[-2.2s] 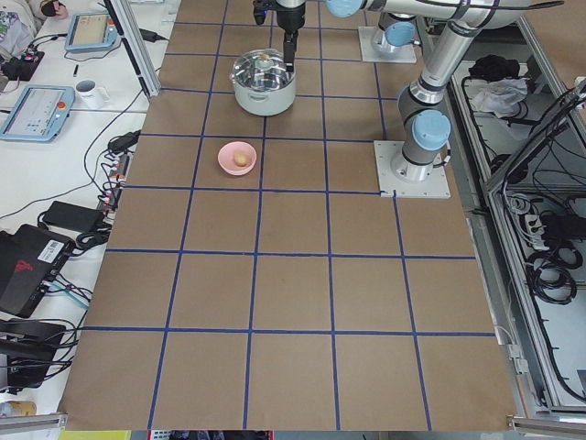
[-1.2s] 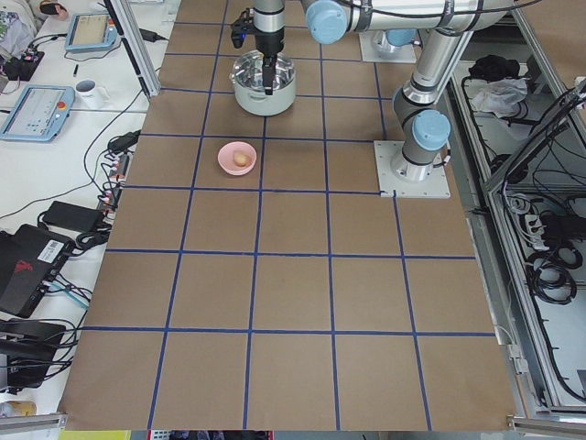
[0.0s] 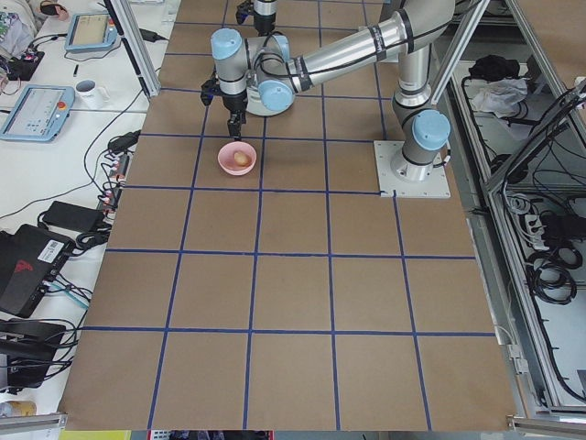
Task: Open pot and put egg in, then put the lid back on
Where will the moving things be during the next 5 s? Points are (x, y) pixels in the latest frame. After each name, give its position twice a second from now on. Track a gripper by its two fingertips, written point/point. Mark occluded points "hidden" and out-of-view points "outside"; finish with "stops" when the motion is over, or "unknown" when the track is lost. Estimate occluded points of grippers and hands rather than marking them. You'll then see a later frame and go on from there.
brown egg: (241, 159) (241, 159) (241, 159) (241, 159) (241, 159) (241, 159) (241, 159) (242, 160) (241, 153) (245, 125) (252, 83)
glass pot lid: (263, 70) (263, 69) (264, 68) (267, 55) (273, 30) (278, 5) (279, 1) stops
robot's left gripper: (239, 140)/(243, 124) (232, 148)/(237, 132) (230, 156)/(236, 140) (232, 161)/(236, 145) (232, 164)/(236, 148) (233, 166)/(237, 151) (236, 167)/(240, 153) (238, 165)/(240, 157) (237, 162)/(239, 153) (239, 136)/(240, 127) (248, 85)/(249, 77)
robot's right gripper: (260, 64)/(266, 51) (261, 67)/(265, 55) (261, 66)/(264, 59) (260, 59)/(263, 52) (269, 28)/(271, 21) outside outside stops

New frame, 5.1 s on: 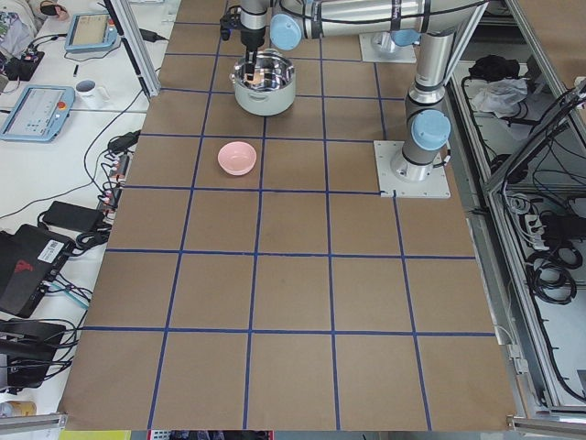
brown egg: (253, 79) (261, 69) (266, 62) hidden hidden hidden hidden hidden hidden hidden hidden
glass pot lid: (279, 0) hidden hidden hidden hidden (273, 19) (269, 39) (266, 61) (266, 66) (265, 69) (264, 71)
robot's left gripper: (250, 81)/(251, 73) (261, 59)/(262, 51) (262, 67)/(263, 59) (258, 66)/(260, 50) (258, 71)/(260, 54) (273, 73)/(277, 58) (283, 69)/(286, 54) (285, 65)/(288, 49) (285, 66)/(288, 50) (281, 77)/(284, 60) (284, 80)/(286, 63)
robot's right gripper: outside outside outside outside outside (270, 8)/(273, 1) (268, 40)/(271, 32) (263, 55)/(266, 48) (264, 61)/(266, 53) (262, 64)/(264, 57) (261, 65)/(264, 58)

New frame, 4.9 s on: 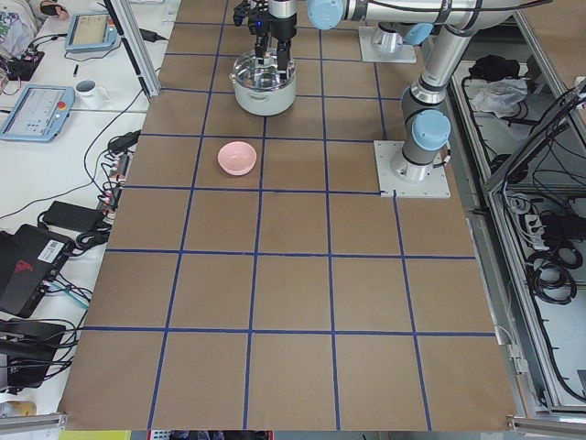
robot's right gripper: (261, 65)/(264, 58) (261, 66)/(264, 58) (260, 66)/(262, 59) (260, 66)/(262, 59) (260, 67)/(263, 57) (260, 59)/(264, 45) (269, 16)/(274, 3) outside stops

